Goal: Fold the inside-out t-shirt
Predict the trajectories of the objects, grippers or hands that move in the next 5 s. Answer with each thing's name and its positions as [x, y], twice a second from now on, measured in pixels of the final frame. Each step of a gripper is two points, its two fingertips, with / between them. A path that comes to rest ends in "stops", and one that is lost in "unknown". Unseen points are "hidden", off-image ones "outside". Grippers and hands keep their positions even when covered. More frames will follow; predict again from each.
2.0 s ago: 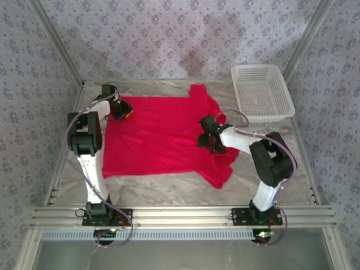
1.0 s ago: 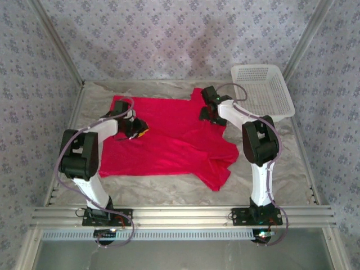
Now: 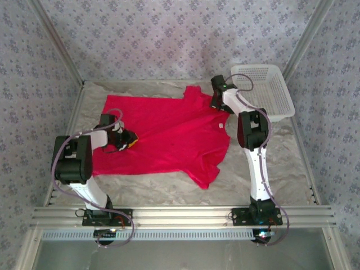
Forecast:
red t-shirt: [166, 135] [166, 135] [166, 134] [168, 130] [171, 125] [171, 124] [171, 124] [171, 124] [171, 124] [175, 131] [175, 134]
robot's left gripper: [134, 142]/[137, 140] [136, 130]/[140, 127] [137, 115]/[141, 111] [139, 108]/[143, 104] [123, 125]/[128, 121] [129, 134]/[133, 130] [129, 135]/[133, 131] [129, 135]/[133, 131] [129, 136]/[132, 133] [127, 139]/[131, 136] [125, 138]/[129, 134]
robot's right gripper: [217, 106]/[230, 110] [206, 113]/[221, 116] [207, 123]/[221, 129] [214, 113]/[228, 118] [223, 139]/[234, 144] [221, 158]/[231, 164] [227, 161]/[229, 162] [219, 151]/[229, 156] [222, 152]/[223, 152] [224, 167]/[225, 167] [222, 163]/[232, 169]

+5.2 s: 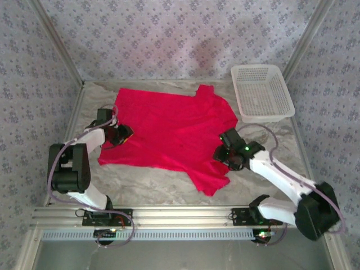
red t-shirt: [175, 134] [175, 133] [174, 123] [174, 122] [174, 123] [174, 123] [174, 123] [175, 126] [179, 133] stops
robot's left gripper: [127, 138]/[131, 134] [124, 140]/[129, 136] [119, 131]/[123, 127] [103, 154]/[106, 149] [100, 153]/[104, 146] [103, 150]/[103, 150] [103, 149]/[103, 149] [103, 144]/[103, 144] [102, 144]/[102, 144] [107, 134]/[111, 130] [131, 111]/[134, 107]
robot's right gripper: [217, 156]/[227, 161] [210, 131]/[220, 135] [209, 117]/[221, 121] [217, 134]/[230, 138] [220, 143]/[233, 148] [224, 156]/[234, 161] [223, 155]/[230, 158] [230, 156]/[231, 157] [233, 180]/[233, 180] [222, 150]/[232, 155] [206, 107]/[212, 109]

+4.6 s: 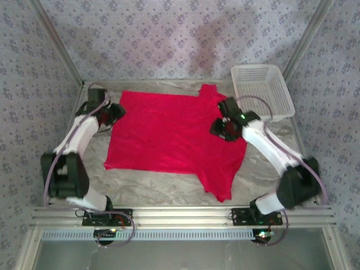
red t-shirt: [180, 136] [179, 133] [177, 130] [177, 128] [177, 128] [177, 128] [177, 128] [177, 128] [173, 120] [165, 100] [160, 92]
robot's left gripper: [118, 117]/[122, 113] [130, 107]/[133, 104] [120, 104]/[122, 100] [107, 112]/[110, 108] [101, 154]/[105, 149] [102, 162]/[105, 157] [104, 158]/[104, 158] [104, 157]/[104, 157] [97, 138]/[97, 138] [77, 82]/[77, 82] [39, 42]/[39, 42]
robot's right gripper: [214, 132]/[223, 136] [205, 102]/[212, 105] [200, 89]/[206, 93] [201, 94]/[211, 99] [228, 157]/[238, 161] [229, 164]/[240, 168] [229, 174]/[238, 178] [225, 180]/[230, 182] [227, 150]/[228, 150] [241, 89]/[241, 89] [282, 59]/[283, 59]

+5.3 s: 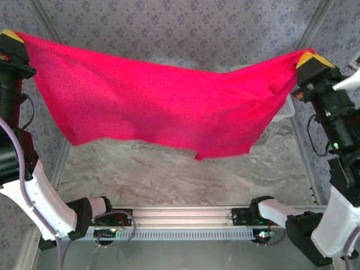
red t-shirt: [163, 102] [164, 129] [169, 137] [172, 138] [171, 139] [169, 141] [169, 141] [169, 141] [169, 140] [169, 140] [170, 137]
robot's left gripper: [10, 31]/[10, 31] [88, 70]/[88, 70] [105, 99]/[112, 94] [118, 114]/[125, 107] [111, 135]/[116, 126] [112, 127]/[125, 114] [102, 125]/[114, 112] [102, 126]/[113, 115] [108, 126]/[118, 116] [118, 126]/[128, 118] [118, 119]/[128, 110]
robot's right gripper: [305, 53]/[305, 53] [241, 55]/[242, 55] [209, 84]/[216, 88] [201, 102]/[210, 106] [212, 138]/[221, 142] [200, 99]/[208, 103] [201, 99]/[208, 103] [201, 100]/[205, 102] [200, 84]/[200, 84] [190, 92]/[198, 97] [198, 106]/[207, 111]

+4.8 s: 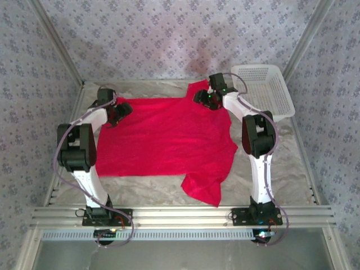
red t-shirt: [169, 140] [170, 133] [171, 125] [171, 125] [171, 125] [171, 125] [171, 126] [172, 131] [173, 135] [170, 125] [169, 121]
robot's left gripper: [119, 119]/[129, 111] [120, 108]/[129, 100] [120, 105]/[129, 96] [92, 137]/[99, 128] [97, 156]/[103, 149] [101, 156]/[101, 156] [99, 153]/[99, 153] [98, 151]/[98, 151] [96, 156]/[96, 156] [96, 139]/[96, 139] [99, 130]/[99, 130]
robot's right gripper: [196, 100]/[205, 104] [200, 97]/[208, 102] [202, 91]/[211, 96] [201, 110]/[212, 113] [213, 137]/[225, 140] [215, 151]/[225, 153] [211, 179]/[221, 181] [219, 182]/[220, 182] [224, 183]/[225, 183] [228, 143]/[228, 143] [225, 119]/[225, 120]

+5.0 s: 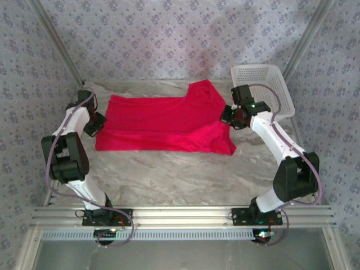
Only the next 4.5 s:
red t-shirt: [169, 121] [169, 121] [169, 121] [166, 123] [166, 130] stops
robot's left gripper: [99, 130]/[99, 130] [100, 129]/[104, 124] [114, 139]/[120, 133] [108, 145]/[113, 138] [109, 150]/[116, 144] [105, 146]/[113, 140] [106, 146]/[114, 141] [110, 146]/[117, 142] [110, 148]/[117, 143] [109, 152]/[117, 147]
robot's right gripper: [225, 120]/[226, 120] [222, 111]/[225, 112] [211, 133]/[216, 135] [218, 147]/[223, 149] [214, 152]/[222, 154] [194, 152]/[203, 154] [195, 132]/[196, 132] [196, 128]/[205, 127] [200, 140]/[210, 141] [196, 118]/[205, 119]

